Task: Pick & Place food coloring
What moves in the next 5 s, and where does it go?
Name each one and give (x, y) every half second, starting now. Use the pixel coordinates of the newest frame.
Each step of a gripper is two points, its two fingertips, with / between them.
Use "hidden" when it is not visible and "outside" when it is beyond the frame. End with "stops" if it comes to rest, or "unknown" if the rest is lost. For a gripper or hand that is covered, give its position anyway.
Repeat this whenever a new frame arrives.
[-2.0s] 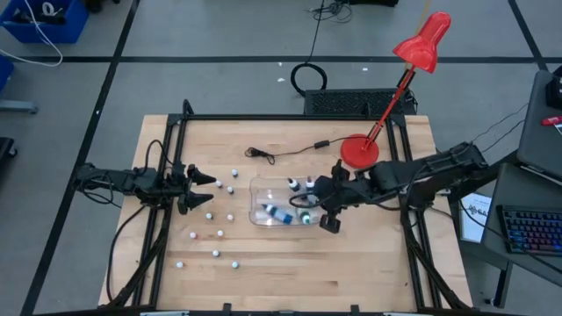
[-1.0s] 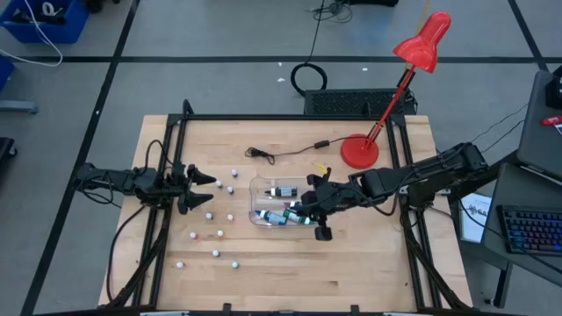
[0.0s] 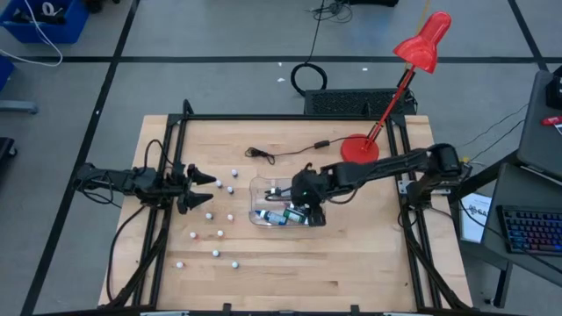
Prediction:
robot's right gripper: (300, 210)/(299, 198) (321, 184)/(321, 177) (305, 212)/(304, 203) (302, 226)/(300, 217) (301, 214)/(300, 206) (329, 186)/(329, 185) (355, 174)/(355, 174) (357, 179)/(357, 179) (353, 184)/(353, 184) stops

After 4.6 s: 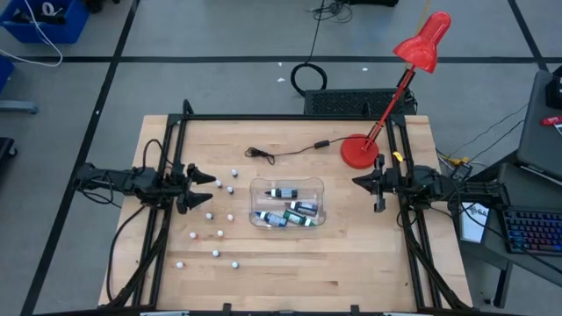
robot's left gripper: (217, 179)/(213, 196) (215, 170)/(216, 189) (216, 168)/(219, 186) (213, 156)/(227, 169) (224, 158)/(238, 172) (228, 164)/(241, 177) (227, 164)/(240, 179) (230, 167)/(238, 176) (231, 169)/(237, 175) (233, 170)/(235, 174) (234, 168)/(236, 170)

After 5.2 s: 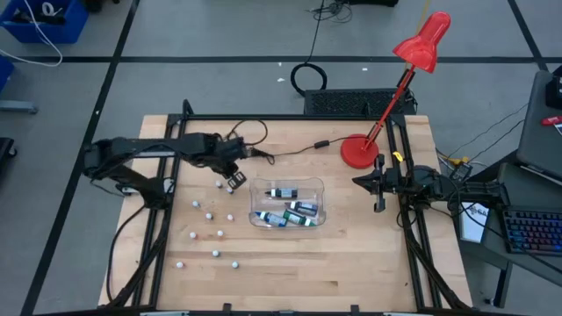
robot's left gripper: (233, 167)/(235, 169) (254, 177)/(255, 180) (269, 200)/(269, 203) (269, 198)/(269, 201) (275, 204)/(275, 207) (277, 206)/(278, 211) (277, 196)/(280, 209) (233, 166)/(241, 178) (223, 174)/(233, 182) (227, 184)/(236, 191) (228, 186)/(237, 194)

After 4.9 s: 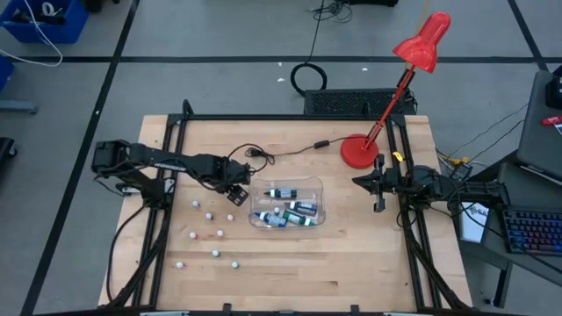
robot's left gripper: (227, 185)/(236, 193) (229, 188)/(238, 196) (227, 188)/(236, 197) (228, 190)/(233, 194) (230, 189)/(235, 193) (230, 188)/(235, 192) (231, 189)/(233, 191) (250, 174)/(251, 176) (273, 193)/(274, 196) (271, 199)/(272, 202) (271, 202)/(272, 205)

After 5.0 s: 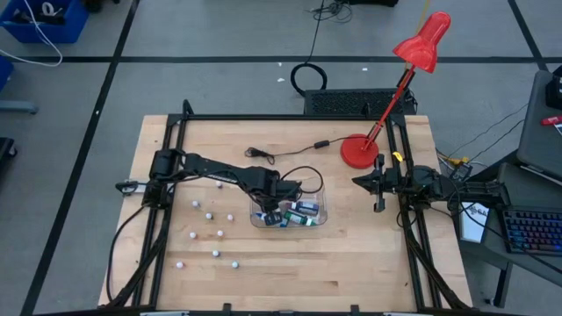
robot's left gripper: (271, 202)/(272, 205) (271, 198)/(274, 209) (254, 171)/(261, 184) (219, 177)/(228, 186) (214, 176)/(223, 184) (213, 178)/(222, 187) stops

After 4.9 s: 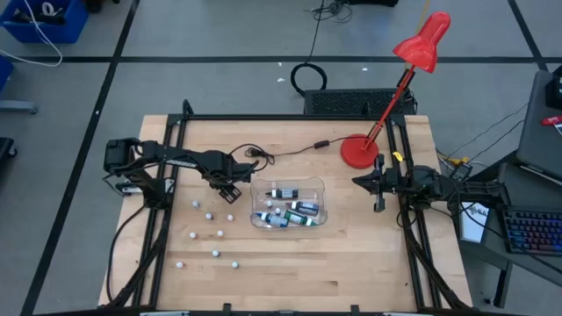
robot's left gripper: (214, 181)/(223, 190) (215, 182)/(222, 189) (218, 185)/(220, 187) (239, 174)/(241, 176) (282, 172)/(283, 175) (286, 191)/(287, 194) (280, 199)/(280, 202) (283, 200)/(283, 203) (286, 194)/(286, 197) (286, 198)/(286, 202) (287, 193)/(289, 204)

